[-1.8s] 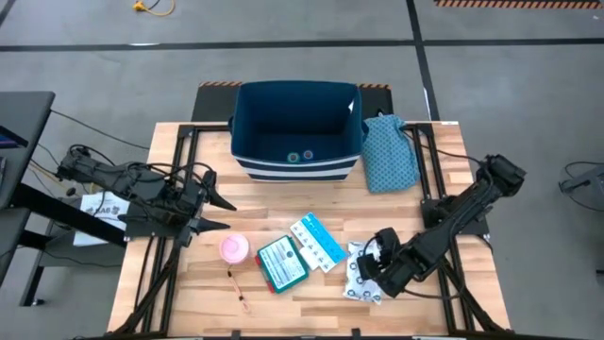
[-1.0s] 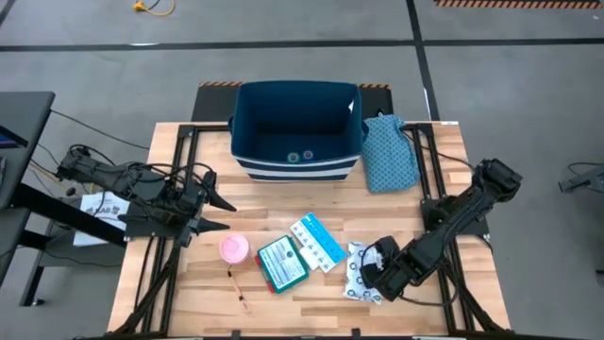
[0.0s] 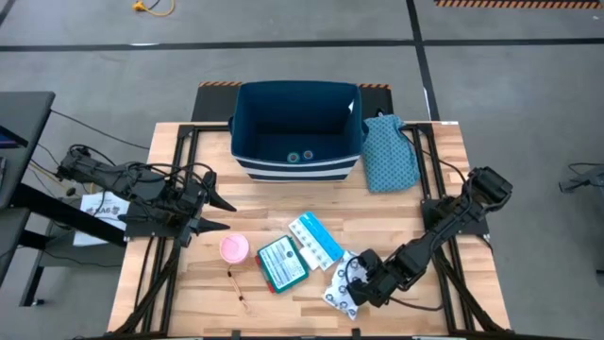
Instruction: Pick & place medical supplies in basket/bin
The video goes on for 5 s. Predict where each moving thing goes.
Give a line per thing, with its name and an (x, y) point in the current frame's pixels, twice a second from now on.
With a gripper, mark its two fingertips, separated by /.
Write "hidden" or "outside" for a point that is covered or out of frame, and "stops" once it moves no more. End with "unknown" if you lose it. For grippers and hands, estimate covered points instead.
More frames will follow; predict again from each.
white patterned pouch: (346, 285) (341, 280) (341, 280) (340, 280) (339, 279) (339, 279) (340, 279) (340, 279) (339, 279) (337, 274) (334, 269)
blue and white flat box: (315, 241) (312, 236) (312, 236) (312, 236) (312, 236) (312, 236) (312, 236) (312, 236) (312, 236) (309, 234) (306, 231)
robot's right gripper: (356, 293)/(369, 285) (350, 287)/(363, 281) (350, 286)/(363, 281) (353, 285)/(362, 284) (358, 285)/(358, 285) (359, 287)/(359, 287) (361, 282)/(361, 282) (352, 279)/(363, 279) (348, 282)/(362, 282) (351, 287)/(354, 287) (353, 284)/(353, 284)

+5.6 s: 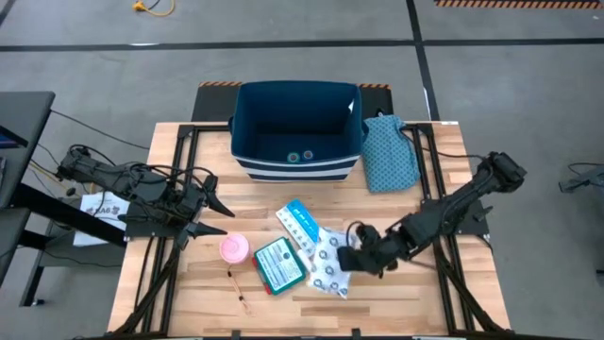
white patterned pouch: (331, 263) (317, 179) (307, 107) (310, 98) (311, 131) (318, 140) (319, 141) stops
robot's left gripper: (235, 217)/(228, 232) (237, 208)/(232, 224) (238, 193)/(236, 208) (236, 180)/(238, 194) stops
robot's right gripper: (348, 268)/(348, 268) (315, 195)/(315, 195) (320, 110)/(320, 110) (326, 98)/(326, 98) (328, 130)/(328, 130) (331, 136)/(331, 136) (330, 137)/(330, 136) (329, 139)/(331, 133) (328, 141)/(331, 132) (328, 142)/(331, 132) (321, 142)/(324, 132)

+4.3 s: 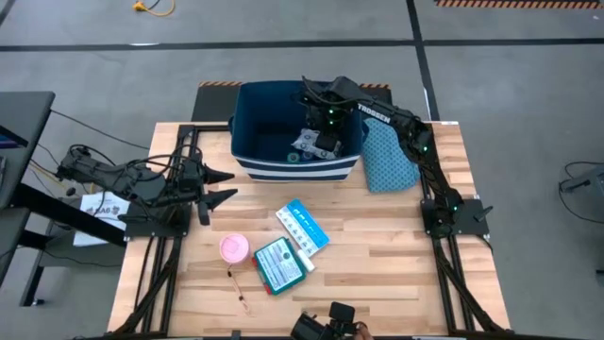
robot's left gripper: (235, 176)/(238, 189) (235, 176)/(238, 189) (235, 176)/(238, 190) (235, 177)/(238, 191) (236, 179)/(238, 192) (236, 180)/(238, 194) (238, 190)/(238, 204) (238, 195)/(237, 209) (237, 200)/(236, 214) stops
robot's right gripper: (328, 142)/(331, 132) (326, 143)/(330, 132) (319, 144)/(322, 134) (319, 140)/(323, 129) (323, 128)/(328, 117) (330, 128)/(337, 117) (326, 186)/(333, 173) (307, 246)/(314, 233) (305, 272)/(313, 261) (302, 269)/(311, 259) (300, 266)/(309, 255)

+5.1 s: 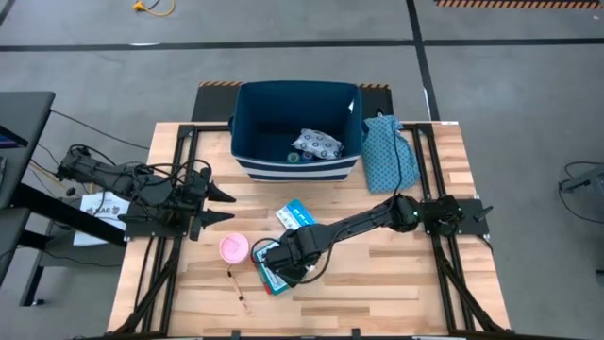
small white bottle: (305, 261) hidden hidden hidden hidden hidden hidden hidden (304, 253) (307, 250) (313, 245)
robot's right gripper: (302, 267)/(311, 256) (310, 276)/(318, 265) (307, 278)/(314, 266) (304, 270)/(311, 259) (305, 266)/(312, 255) (309, 269)/(312, 263) (309, 270)/(314, 261) (301, 272)/(309, 259) (300, 260)/(309, 247) (308, 256)/(311, 250) (314, 248)/(315, 247)

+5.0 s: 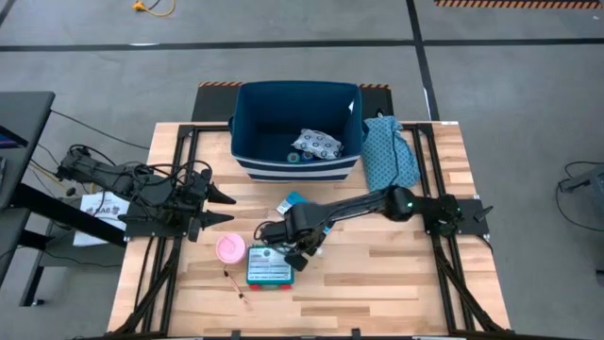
small white bottle: (313, 245) hidden (307, 87) (294, 90) (289, 117) (289, 118) (290, 120) (290, 121) (290, 121) (292, 124) (292, 133)
robot's left gripper: (236, 203)/(235, 217) (236, 203)/(235, 217) (237, 195)/(237, 208) (236, 186)/(238, 199) stops
robot's right gripper: (314, 248)/(315, 247) (299, 169)/(301, 168) (306, 88)/(308, 86) (290, 99)/(291, 97) (289, 128)/(291, 127) (290, 129)/(291, 127) (289, 129)/(291, 127) (290, 129)/(291, 127) (290, 129)/(291, 127) (294, 133)/(295, 131) (294, 139)/(294, 136)

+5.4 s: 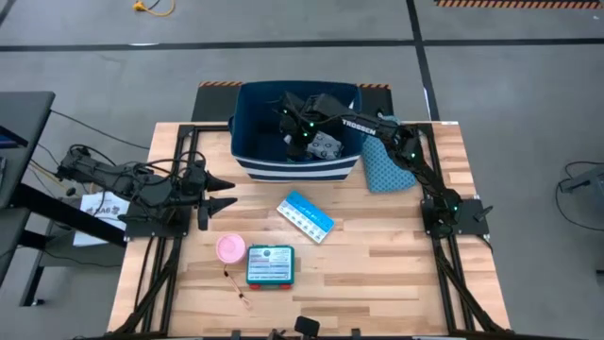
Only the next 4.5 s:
small white bottle: (292, 142) (292, 144) (287, 143) (283, 143) stops
robot's left gripper: (236, 186)/(238, 199) (236, 186)/(238, 199) (236, 186)/(238, 199) (236, 186)/(238, 199) (236, 186)/(238, 199) (236, 187)/(238, 199) (235, 187)/(237, 200) (231, 205)/(231, 217) (227, 219)/(225, 231) (226, 212)/(228, 225)
robot's right gripper: (294, 149)/(295, 147) (294, 152)/(296, 148) (294, 156)/(298, 145) (294, 156)/(298, 145) (298, 153)/(303, 142) (301, 133)/(306, 121) (320, 146)/(324, 132) (317, 188)/(322, 171) (311, 207)/(317, 189) (311, 212)/(317, 194)

